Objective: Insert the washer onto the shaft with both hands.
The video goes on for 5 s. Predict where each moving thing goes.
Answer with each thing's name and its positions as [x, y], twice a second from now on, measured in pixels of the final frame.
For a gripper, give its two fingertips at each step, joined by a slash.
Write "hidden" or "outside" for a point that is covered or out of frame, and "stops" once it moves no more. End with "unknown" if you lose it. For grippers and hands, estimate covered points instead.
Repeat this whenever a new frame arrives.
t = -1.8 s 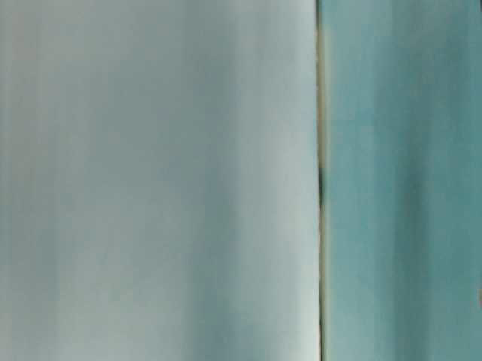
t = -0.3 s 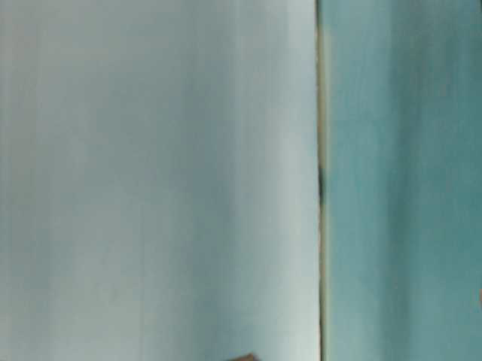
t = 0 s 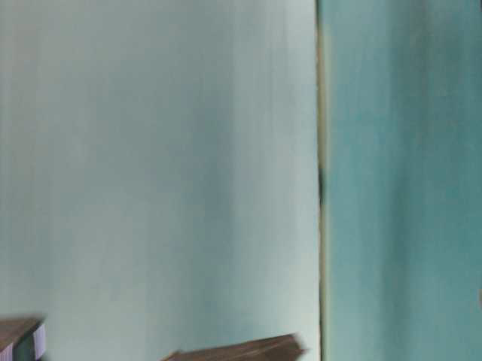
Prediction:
left gripper: [295, 337]/[304, 350] [349, 328]/[356, 342] [387, 312]/[396, 326] [411, 308]/[425, 323] [434, 303]/[454, 319] [457, 298]/[480, 315] [466, 294]/[480, 308] [473, 289]/[480, 302] [479, 289]/[480, 300] stops
right gripper: outside outside [371, 0]/[381, 0] [396, 0]/[409, 0] [420, 0]/[436, 0] [445, 0]/[464, 0] [461, 0]/[480, 0] [470, 0]/[480, 0] [477, 0]/[480, 0] stops

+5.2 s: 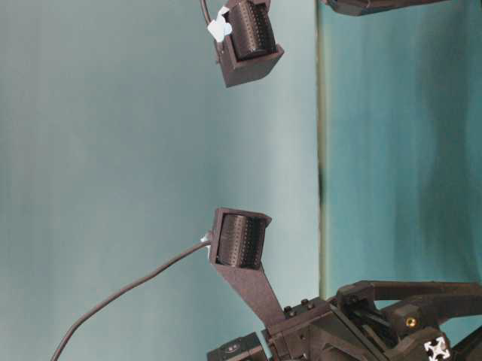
silver metal washer: hidden hidden hidden hidden hidden hidden hidden [433, 299] [368, 280] [329, 254] [330, 216]
threaded steel shaft: hidden hidden hidden hidden hidden hidden hidden [460, 21] [424, 44] [405, 52] [406, 66]
left gripper: [480, 290]/[480, 302] [480, 290]/[480, 302] [480, 289]/[480, 299] [480, 289]/[480, 297] [480, 289]/[480, 295] [480, 292]/[480, 297] [473, 295]/[480, 302] [424, 287]/[445, 298] [358, 268]/[379, 280] [320, 244]/[338, 251] [322, 208]/[339, 211]
right gripper: [477, 0]/[480, 0] [477, 0]/[480, 0] [478, 0]/[480, 0] [480, 0]/[480, 0] [480, 0]/[480, 0] [480, 0]/[480, 0] [480, 0]/[480, 0] [467, 9]/[473, 7] [443, 24]/[455, 21] [427, 33]/[438, 32] [429, 49]/[440, 50]

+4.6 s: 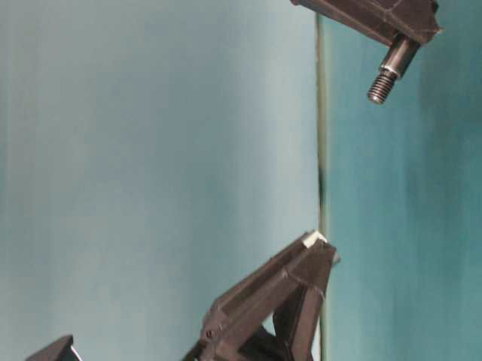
silver metal washer: [322, 249] [332, 208] [345, 173] [365, 162] [373, 148] [384, 133] [392, 121] [396, 116] [397, 113] [402, 109] [404, 107]
threaded steel shaft: [401, 53] [408, 69] [413, 83] [412, 90] [410, 100] [411, 100] [410, 101] [406, 104] stops
left gripper: [313, 239]/[330, 246] [324, 201]/[341, 203] [337, 167]/[355, 165] [358, 157]/[376, 153] [367, 144]/[383, 138] [378, 129]/[395, 122] [386, 117]/[403, 110] [389, 112]/[407, 104] [391, 108]/[409, 100] [395, 103]/[412, 95] [394, 108]/[414, 99]
right gripper: [424, 35]/[435, 35] [430, 52]/[441, 54] [435, 67]/[446, 70] [434, 74]/[446, 77] [431, 86]/[442, 90] [433, 86]/[444, 90] [432, 87]/[443, 91] [427, 90]/[438, 95] [424, 93]/[435, 98] [427, 92]/[438, 97] [428, 91]/[440, 96]

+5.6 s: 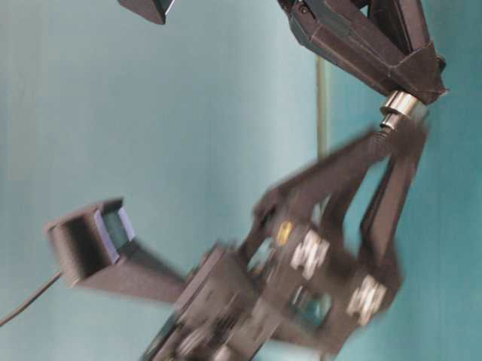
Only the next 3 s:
left gripper: [383, 132]/[416, 125] [297, 235]/[321, 257] [270, 299]/[285, 334] [268, 300]/[284, 335] [268, 300]/[284, 334] [270, 298]/[286, 331] [270, 298]/[286, 331]

